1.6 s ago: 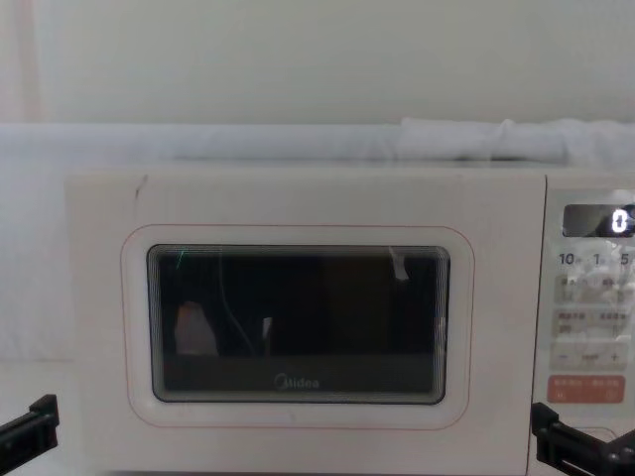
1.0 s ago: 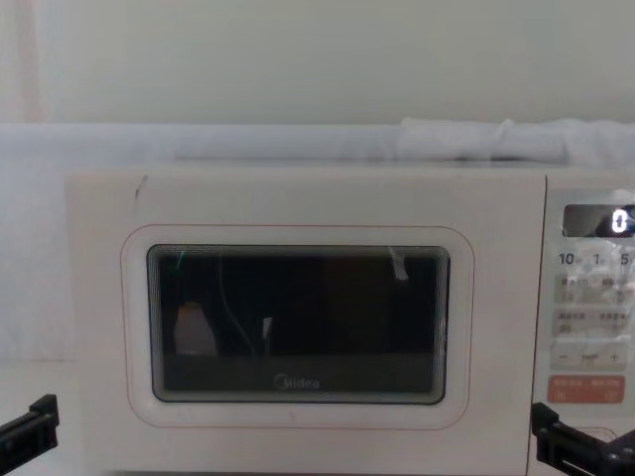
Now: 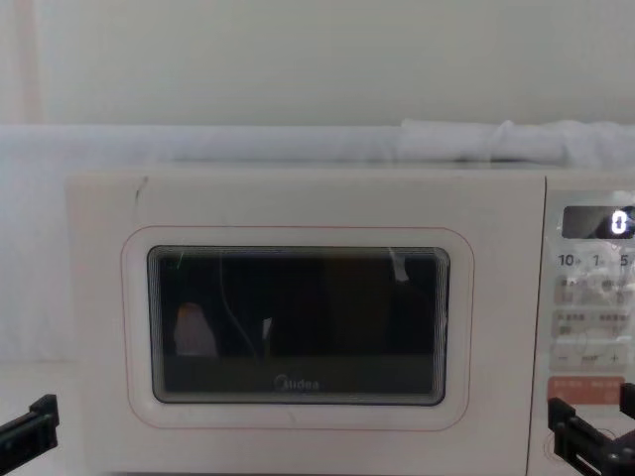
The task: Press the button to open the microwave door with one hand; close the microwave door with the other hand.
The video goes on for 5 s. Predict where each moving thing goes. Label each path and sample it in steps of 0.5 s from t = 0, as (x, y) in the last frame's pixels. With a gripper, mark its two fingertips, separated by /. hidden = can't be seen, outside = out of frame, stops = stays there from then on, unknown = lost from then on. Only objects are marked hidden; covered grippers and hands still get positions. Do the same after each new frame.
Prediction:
right gripper: (557, 412)/(625, 397) (572, 410)/(616, 400) (588, 408)/(608, 404) (603, 398)/(613, 397) (626, 398)/(632, 397) (628, 418)/(633, 417) (612, 434)/(622, 433) (596, 438)/(605, 437) (595, 437)/(604, 436) (594, 441)/(603, 440) (593, 443)/(602, 442)

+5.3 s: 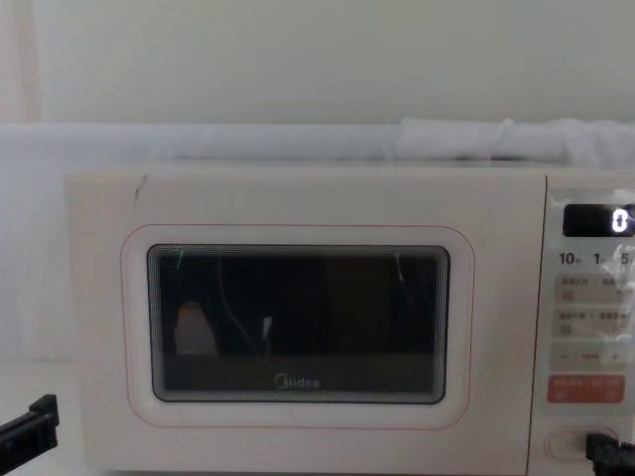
white microwave door: (306, 321) (306, 321) (282, 333) (259, 345) (213, 353) (75, 345) (47, 342) stops
right gripper: (591, 445)/(600, 444) (587, 445)/(596, 444) (584, 441)/(593, 440) (580, 437)/(589, 436) (580, 434)/(589, 433) (594, 437)/(603, 436) (596, 447)/(605, 446) outside outside outside outside

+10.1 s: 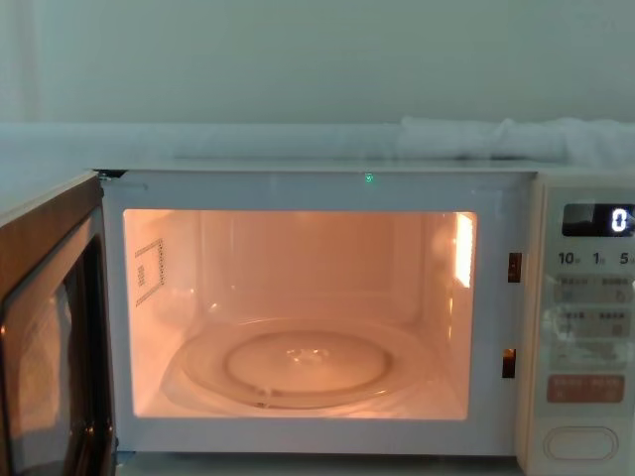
white microwave door: (47, 342) (47, 342) (47, 342) (47, 342) (47, 342) (47, 342) (180, 355) (288, 350) (309, 342) (318, 335) (318, 329)
left gripper: outside outside outside outside outside outside (121, 263)/(127, 269) (260, 254)/(268, 260) (358, 277)/(366, 283) (422, 249)/(431, 255) (434, 231)/(443, 236)

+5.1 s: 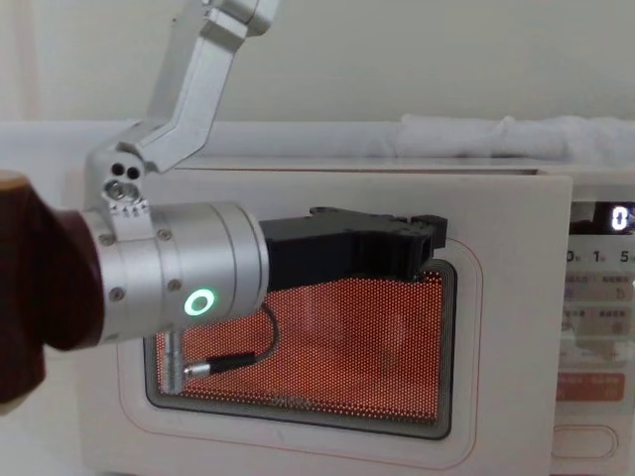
white microwave door: (317, 327) (314, 326) (310, 325) (307, 323) stops
left gripper: (434, 228)/(443, 233) (439, 222)/(447, 227) (444, 216)/(452, 220) (449, 209)/(456, 214) (455, 196)/(462, 201) (475, 212)/(482, 218) (431, 244)/(439, 250) outside outside outside outside

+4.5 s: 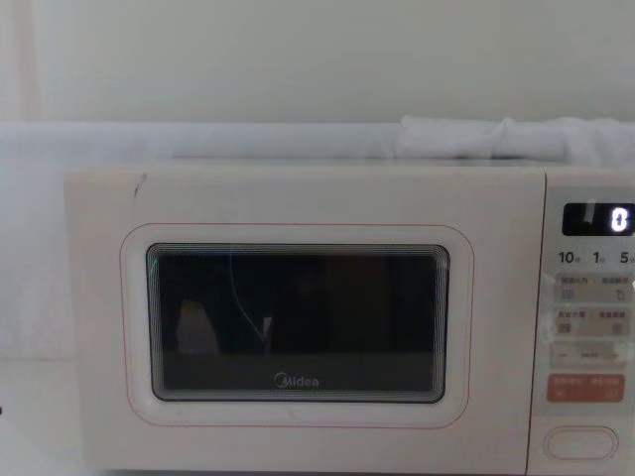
left gripper: outside outside outside (6, 355)/(16, 356) outside outside (0, 396)/(0, 399) (0, 394)/(1, 397) (19, 391)/(26, 395) (37, 391)/(43, 395) (41, 392)/(48, 396)

